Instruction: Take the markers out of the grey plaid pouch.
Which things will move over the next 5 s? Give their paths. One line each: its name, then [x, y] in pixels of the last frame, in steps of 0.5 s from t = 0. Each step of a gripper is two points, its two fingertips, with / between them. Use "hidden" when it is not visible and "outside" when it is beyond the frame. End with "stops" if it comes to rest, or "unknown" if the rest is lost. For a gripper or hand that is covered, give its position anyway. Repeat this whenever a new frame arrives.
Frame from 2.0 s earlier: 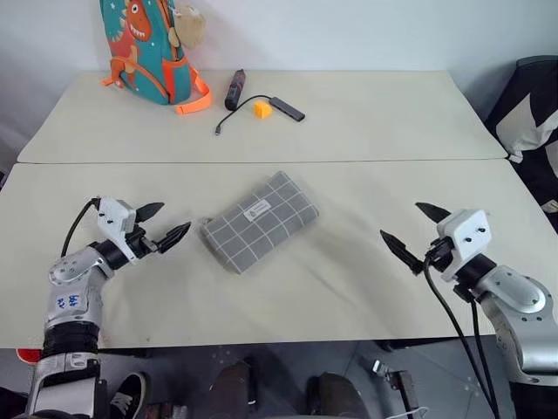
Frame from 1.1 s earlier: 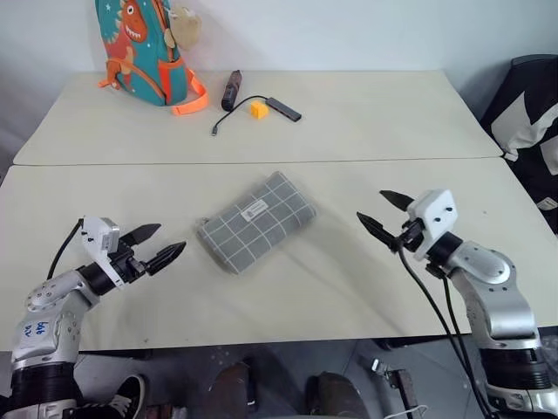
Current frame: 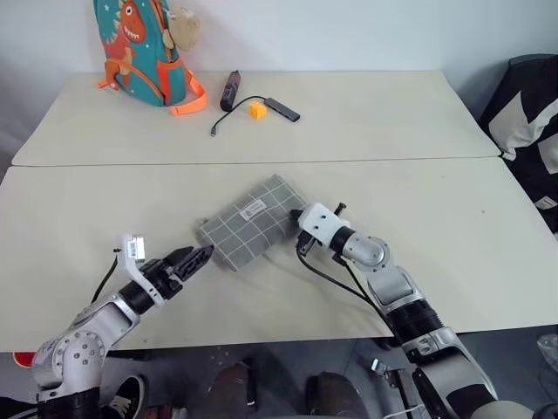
grey plaid pouch: [255, 222] [255, 222] [256, 221] [255, 220] [253, 208] [268, 198] [273, 213] [266, 210] stops
left gripper: [195, 247]/[214, 246] [212, 245]/[222, 238] [218, 236]/[229, 224] [228, 239]/[232, 234] [222, 229]/[226, 225] [233, 215]/[238, 214] [248, 227]/[250, 228] [244, 224]/[246, 226] [249, 228]/[251, 230] stops
right gripper: [290, 212]/[294, 224] [290, 212]/[294, 224] [291, 213]/[295, 224] [294, 210]/[295, 219] [302, 197]/[295, 208] [320, 164]/[293, 197] [296, 163]/[272, 195] [288, 162]/[263, 194] [279, 181]/[255, 209] [272, 216]/[252, 236] [267, 225]/[258, 233]

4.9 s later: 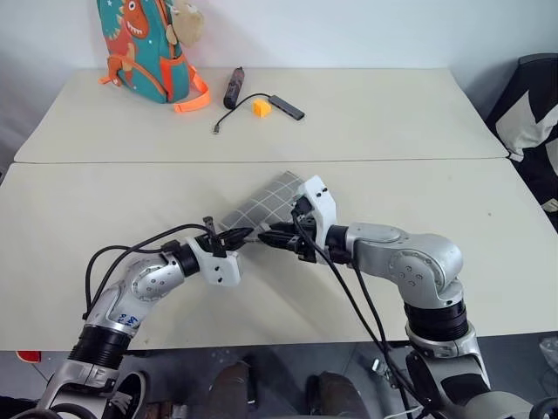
grey plaid pouch: [269, 208] [271, 206] [282, 204] [283, 208] [274, 216] [272, 215] [282, 219] [288, 223] [296, 234] stops
left gripper: [252, 228]/[254, 230] [253, 223]/[255, 225] [253, 215]/[258, 216] [247, 220]/[252, 221] [230, 225]/[235, 227] [227, 226]/[232, 228] [237, 232]/[242, 234] [244, 238]/[249, 240] [256, 249]/[258, 252] [254, 248]/[256, 252] [251, 245]/[253, 249]
right gripper: [269, 226]/[257, 235] [262, 220]/[259, 223] [267, 183]/[264, 186] [290, 168]/[287, 171] [331, 178]/[328, 182] [360, 190]/[347, 206] [333, 186]/[325, 197] [308, 212]/[306, 216] [286, 240]/[285, 245] [284, 235]/[283, 243] [279, 231]/[278, 241]

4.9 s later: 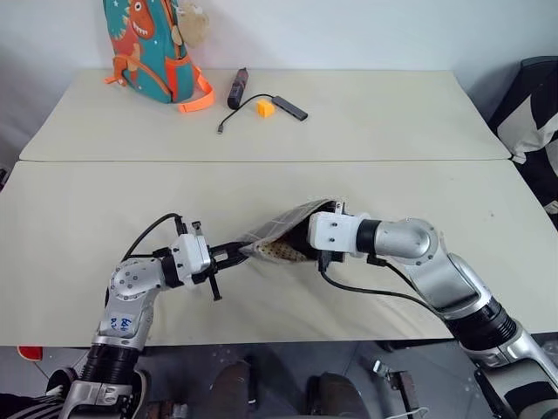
grey plaid pouch: [293, 232] [293, 230] [286, 231] [285, 231] [286, 226] [289, 220] [295, 225] [297, 232] [295, 238] stops
left gripper: [251, 245]/[253, 250] [251, 244]/[254, 248] [257, 247]/[260, 252] [258, 248]/[260, 254] [250, 242]/[253, 247] [246, 238]/[251, 242] [254, 242]/[258, 247] [260, 246]/[263, 251] [262, 248]/[265, 252] [264, 246]/[268, 250] [267, 240]/[273, 242]
right gripper: [281, 231]/[280, 241] [273, 231]/[273, 239] [264, 230]/[264, 241] [262, 232]/[262, 241] [276, 223]/[276, 230] [286, 216]/[286, 224] [283, 219]/[282, 235] [278, 223]/[277, 243] [272, 228]/[273, 246] [273, 229]/[274, 245] [279, 228]/[279, 242]

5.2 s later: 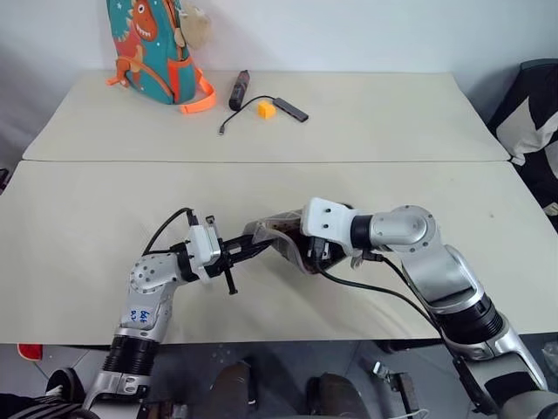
grey plaid pouch: [299, 237] [294, 229] [290, 221] [294, 224] [304, 236] [310, 224] [308, 221] [292, 219] [295, 221] [294, 224] [293, 227]
black marker with red cap: hidden hidden [288, 232] hidden hidden [306, 228] [307, 228] [310, 216] [310, 223] [306, 230] [302, 233]
green highlighter: hidden hidden hidden hidden hidden hidden hidden [300, 218] [299, 224] [294, 229] [288, 230]
left gripper: [269, 237]/[275, 239] [259, 239]/[265, 241] [250, 241]/[256, 243] [254, 240]/[259, 244] [266, 240]/[269, 245] [258, 233]/[262, 240] [259, 235]/[265, 239] [249, 236]/[255, 237] stops
right gripper: [281, 228]/[282, 240] [284, 222]/[284, 232] [286, 216]/[286, 223] [285, 217]/[284, 229] [284, 224]/[282, 245] [287, 219]/[280, 234] [291, 215]/[282, 231] [298, 201]/[282, 221] [297, 209]/[278, 228] [291, 214]/[277, 235] [285, 220]/[276, 239]

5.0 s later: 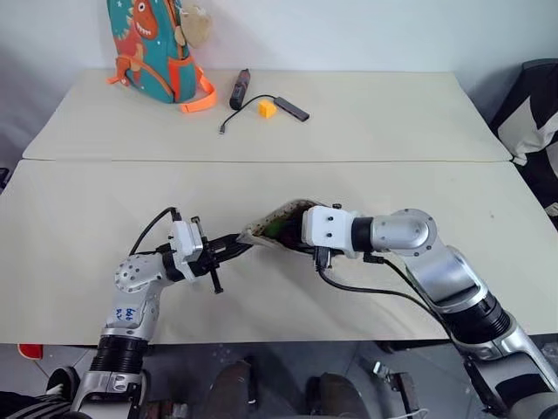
grey plaid pouch: [293, 227] [295, 226] [297, 224] [298, 223] [299, 221] [296, 220] [295, 221] [294, 221] [301, 221] [303, 221] [305, 235]
black marker with red cap: [302, 233] [304, 231] [307, 228] [310, 223] [351, 156] [407, 163] [420, 225] [422, 248] [420, 253] [415, 254] hidden
left gripper: [249, 237]/[255, 242] [250, 237]/[256, 242] [252, 237]/[258, 241] [253, 237]/[260, 240] [251, 235]/[258, 237] [247, 235]/[254, 236] [247, 236]/[254, 238] [247, 237]/[254, 238] [252, 237]/[259, 239] [255, 237]/[262, 239] [260, 242]/[263, 247]
right gripper: [285, 220]/[276, 239] [289, 219]/[282, 236] [294, 217]/[287, 230] [298, 216]/[292, 224] [338, 136]/[332, 146] [396, 135]/[385, 145] [412, 194]/[393, 205] [414, 172]/[391, 189] [328, 183]/[312, 221] [312, 203]/[291, 227] [295, 224]/[287, 238]

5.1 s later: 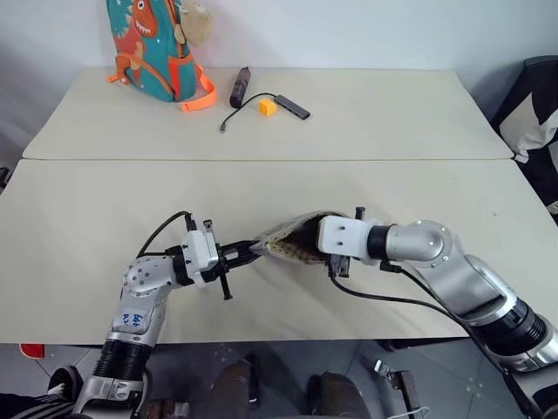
grey plaid pouch: [305, 237] [304, 238] [309, 236] [308, 237] [310, 236] [309, 232] [300, 223] [275, 209] [252, 193] [245, 202] [219, 204]
green highlighter: hidden hidden hidden hidden hidden hidden [331, 206] [374, 204] [358, 266] [346, 273] [348, 273]
left gripper: [261, 244]/[263, 249] [262, 244]/[265, 249] [262, 243]/[265, 248] [267, 243]/[269, 248] [266, 241]/[269, 247] [262, 236]/[266, 241] [254, 235]/[260, 237] [232, 224]/[238, 225] [216, 215]/[222, 214] [208, 220]/[213, 219] [186, 222]/[190, 219]
right gripper: [291, 229]/[286, 240] [288, 229]/[286, 245] [286, 228]/[283, 243] [281, 230]/[279, 245] [284, 233]/[282, 242] [296, 223]/[293, 232] [324, 188]/[317, 202] [367, 183]/[360, 194] [358, 240]/[346, 248] [364, 210]/[338, 229] [346, 199]/[323, 227]

